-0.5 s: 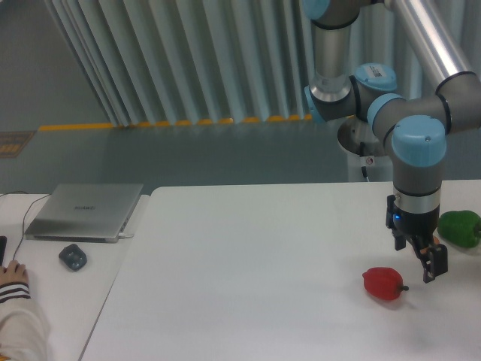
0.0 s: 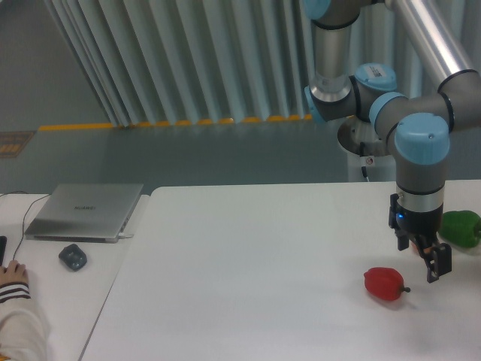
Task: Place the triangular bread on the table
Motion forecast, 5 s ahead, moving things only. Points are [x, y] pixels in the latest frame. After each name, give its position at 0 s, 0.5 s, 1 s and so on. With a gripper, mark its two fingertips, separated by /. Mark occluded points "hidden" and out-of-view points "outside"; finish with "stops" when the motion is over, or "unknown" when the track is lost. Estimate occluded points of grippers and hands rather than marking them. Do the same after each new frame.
gripper: [422, 281]/[396, 252] [439, 279]/[411, 250] [458, 275]/[435, 243] [479, 274]/[459, 241] outside outside outside outside outside outside outside

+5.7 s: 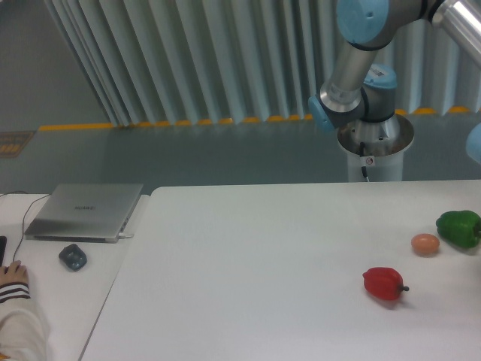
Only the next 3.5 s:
triangular bread: hidden hidden hidden hidden hidden [395, 248] [374, 230] [374, 223]
gripper: outside outside outside [457, 248]/[457, 248] [405, 240]/[405, 240] [387, 239]/[380, 227] [395, 250]/[375, 218] [401, 258]/[380, 226]

